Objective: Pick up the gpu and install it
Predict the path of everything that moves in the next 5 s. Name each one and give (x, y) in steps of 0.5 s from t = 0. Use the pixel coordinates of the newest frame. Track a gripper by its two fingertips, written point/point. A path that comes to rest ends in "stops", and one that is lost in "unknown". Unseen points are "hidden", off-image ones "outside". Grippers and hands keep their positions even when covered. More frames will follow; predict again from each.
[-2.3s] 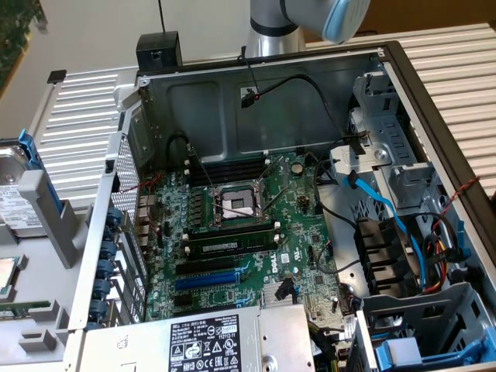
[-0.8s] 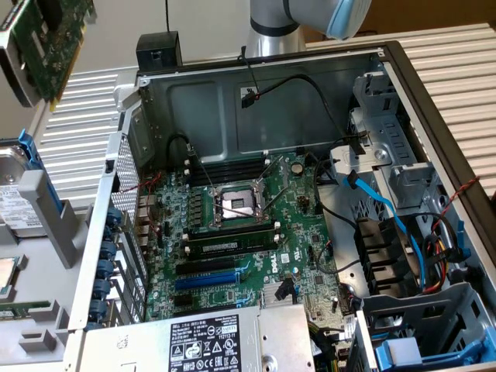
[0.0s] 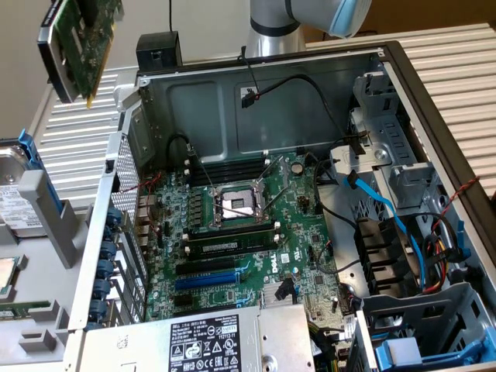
green graphics card with black fan: (84, 39) (106, 37) (128, 35) (146, 35) (157, 35) (157, 34) (157, 34) stops
black two-finger gripper: (78, 24)/(91, 22) (101, 23)/(114, 21) (124, 21)/(137, 20) (143, 21)/(156, 19) (154, 20)/(167, 19) (154, 21)/(167, 19) (153, 21)/(166, 19) (151, 22)/(165, 19) (149, 23)/(164, 20) (147, 24)/(162, 20) (145, 24)/(160, 20)

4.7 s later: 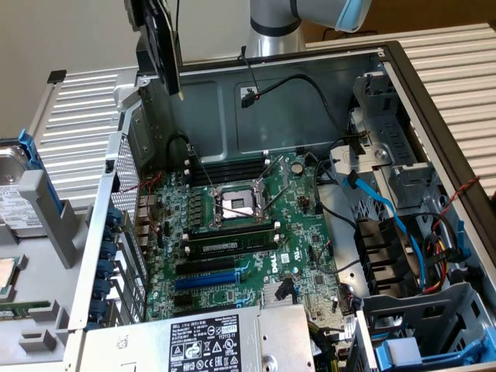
green graphics card with black fan: (156, 31) (154, 30) (152, 30) (150, 29) (148, 29) (146, 29) (143, 29) (141, 29) (138, 29) (135, 29) (131, 29)
black two-finger gripper: (146, 24)/(162, 20) (144, 25)/(159, 20) (141, 26)/(157, 21) (138, 26)/(154, 21) (135, 28)/(151, 21) (133, 29)/(148, 22) (130, 30)/(144, 22) (129, 31)/(141, 23) (129, 32)/(139, 24) stops

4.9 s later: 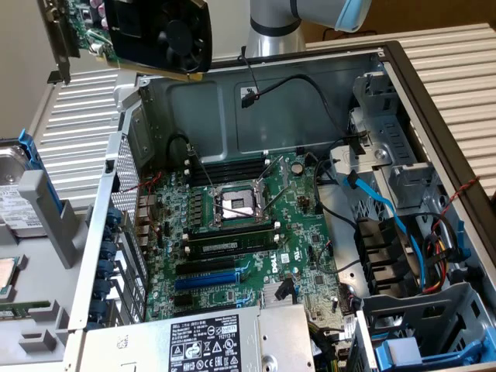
green graphics card with black fan: (132, 29) (129, 29) (126, 29) (125, 29) (141, 27) (160, 22) (166, 18) (170, 15) (175, 15) (185, 21) (192, 31)
black two-finger gripper: (130, 34)/(136, 26) (131, 36)/(136, 26) (132, 37)/(136, 27) (133, 37)/(136, 28) (151, 35)/(153, 26) (172, 29)/(174, 20) (179, 24)/(180, 14) (183, 21)/(184, 12) (189, 22)/(190, 12) (199, 29)/(200, 20) (205, 40)/(206, 31)

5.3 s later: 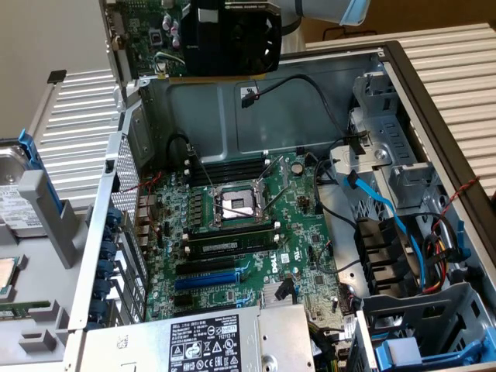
green graphics card with black fan: (195, 38) (195, 38) (195, 38) (195, 43) (196, 50) (197, 57) (198, 64) (199, 72) (200, 83) stops
black two-finger gripper: (208, 46)/(208, 37) (208, 46)/(208, 37) (208, 46)/(208, 37) (209, 52)/(209, 43) (210, 59)/(210, 50) (211, 67)/(211, 57) (212, 75)/(212, 65) (213, 84)/(213, 74) (214, 94)/(214, 84) stops

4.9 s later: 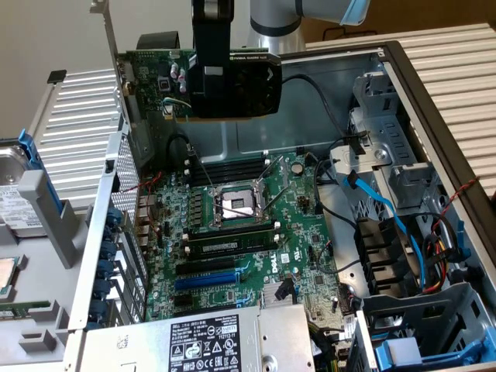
green graphics card with black fan: (201, 84) (201, 88) (201, 94) (203, 108) (204, 122) (205, 135) (205, 144) (204, 153) (201, 162) (198, 171) (195, 180)
black two-finger gripper: (214, 96)/(214, 86) (215, 100)/(215, 90) (215, 105)/(215, 95) (217, 121)/(217, 111) (219, 136)/(219, 126) (221, 150)/(220, 140) (220, 158)/(219, 148) (219, 167)/(218, 157) (217, 176)/(216, 166) (215, 185)/(214, 175) (212, 193)/(211, 183)

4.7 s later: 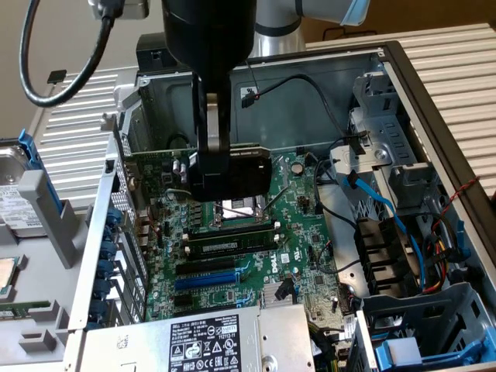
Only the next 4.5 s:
green graphics card with black fan: (197, 175) (194, 183) (192, 192) (190, 200) (189, 202) (191, 205) (192, 212) (193, 219) (195, 227) (195, 232)
black two-finger gripper: (214, 188)/(213, 178) (211, 196)/(210, 186) (208, 203)/(207, 193) (204, 211)/(204, 201) (204, 212)/(203, 202) (203, 217)/(202, 207) (204, 225)/(204, 215) (205, 232)/(205, 222) (206, 240)/(205, 230) (206, 244)/(205, 233)

